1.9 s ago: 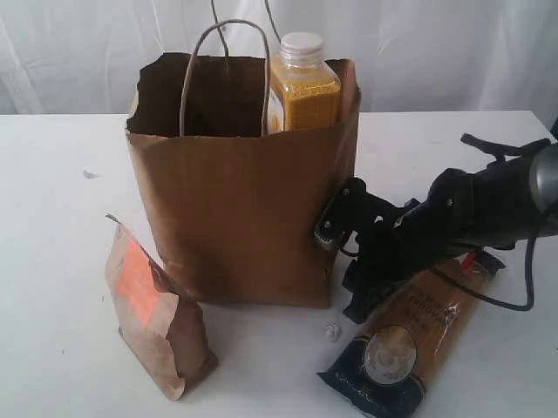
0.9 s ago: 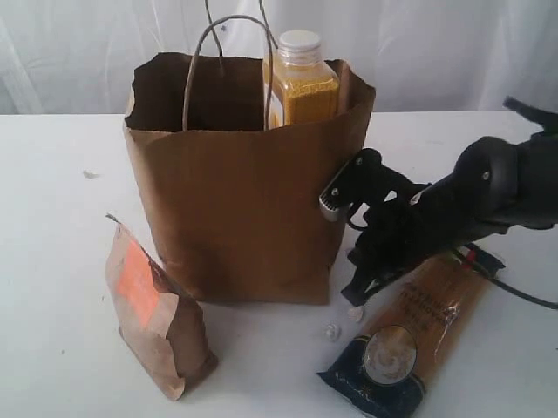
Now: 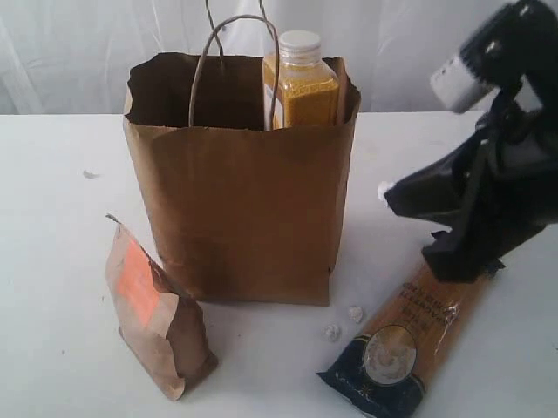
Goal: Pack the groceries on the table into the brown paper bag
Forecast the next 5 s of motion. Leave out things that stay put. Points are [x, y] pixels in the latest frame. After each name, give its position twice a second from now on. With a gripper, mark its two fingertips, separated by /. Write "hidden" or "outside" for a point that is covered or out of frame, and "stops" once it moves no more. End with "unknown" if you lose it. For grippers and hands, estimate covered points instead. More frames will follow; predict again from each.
small white candy: [385, 192] [271, 12] [145, 20] hidden hidden hidden hidden hidden hidden hidden hidden
robot's right gripper: [393, 204]/[396, 200] [276, 24]/[280, 21] [128, 29]/[132, 26] [152, 72]/[155, 70] [133, 83]/[177, 57] outside [291, 41]/[351, 1] [366, 354]/[406, 301] [342, 321]/[388, 291] [319, 352]/[362, 326] [297, 339]/[336, 316]

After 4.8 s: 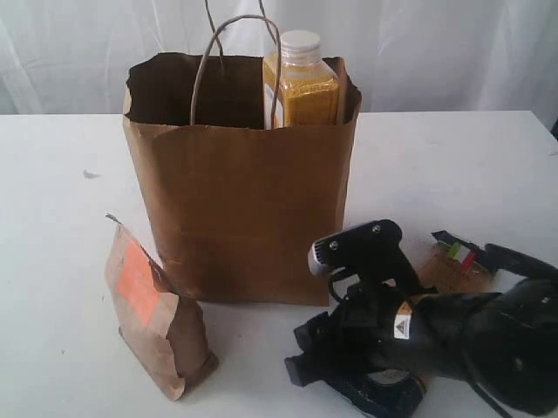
robot's right gripper: [299, 344]/[341, 321] [302, 348]/[337, 324] [301, 350]/[329, 330] [313, 349]/[325, 341] [283, 336]/[292, 326] [80, 45]/[94, 38] [144, 30]/[153, 25] [120, 20]/outside outside outside [446, 230]/[500, 190]

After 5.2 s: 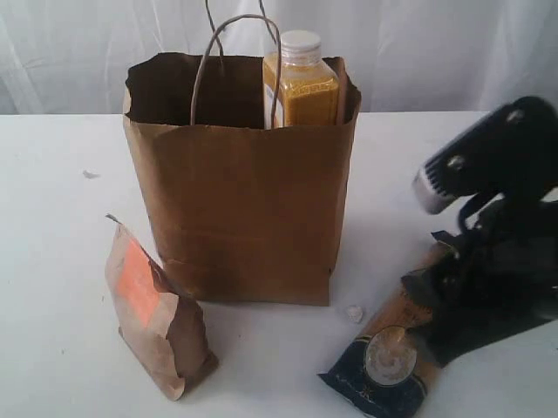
small white candy: [355, 313] hidden hidden hidden hidden hidden hidden hidden hidden hidden [173, 71]
robot's right gripper: [411, 287]/[458, 247] [363, 329]/[396, 292] [341, 308]/[374, 276] [335, 320]/[368, 288] [336, 329]/[367, 299] [340, 331]/[369, 304] [337, 335]/[363, 311] [334, 298]/[343, 289] [166, 119]/[179, 110] [112, 44]/[124, 38] [136, 48]/[192, 22]

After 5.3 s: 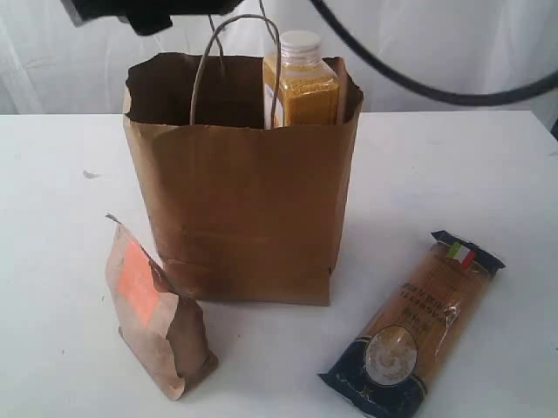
brown pouch with orange label: [157, 315] [157, 315] [157, 315] [157, 315] [157, 315] [157, 315] [135, 202] [108, 61] [158, 3] [169, 2] [155, 10]
robot's right gripper: [106, 0]/outside outside/[71, 52] [62, 306]/[126, 238] [108, 270]/[164, 226] [116, 295]/[167, 251] [138, 314]/[162, 291] [80, 277]/[99, 259] outside outside outside outside

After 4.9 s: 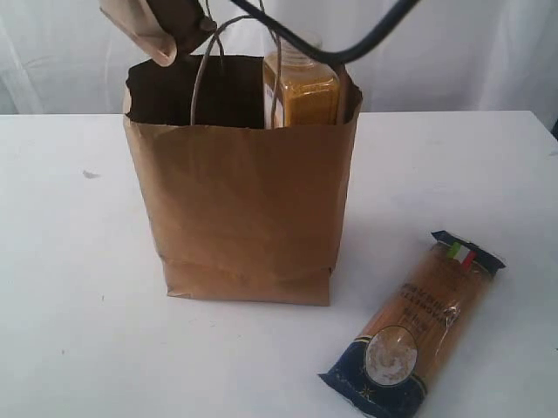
brown pouch with orange label: [153, 3] [164, 39] [176, 75] [177, 126] [177, 148] hidden hidden hidden hidden hidden hidden
robot's right gripper: outside outside [156, 2]/outside [156, 71]/[170, 67] [133, 112]/[205, 86] [114, 45]/[203, 14] outside outside [471, 154]/outside [363, 286]/[378, 283] [351, 275]/[351, 275]

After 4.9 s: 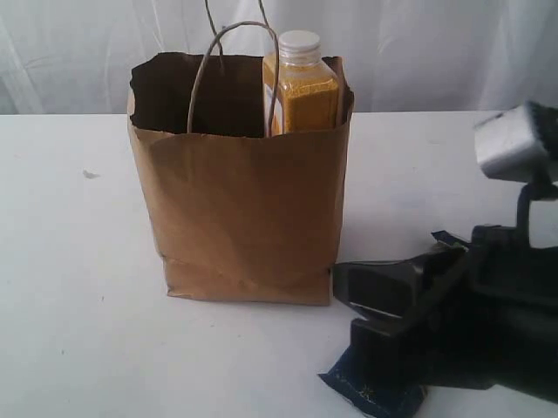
spaghetti packet: [416, 327] [416, 327] [416, 327] [416, 327] [416, 327] [416, 327] [416, 327] [416, 327] [419, 328] [472, 333] [471, 324]
robot's right gripper: [338, 280]/[339, 280] [526, 257]/[532, 259] [494, 262]/[501, 261] [477, 340]/[483, 337] [394, 249]/[399, 249] [501, 240]/[507, 241] [429, 212]/[501, 245] [419, 253]/[488, 286] [421, 268]/[480, 278] [417, 254]/[447, 240] [403, 235]/[457, 222]

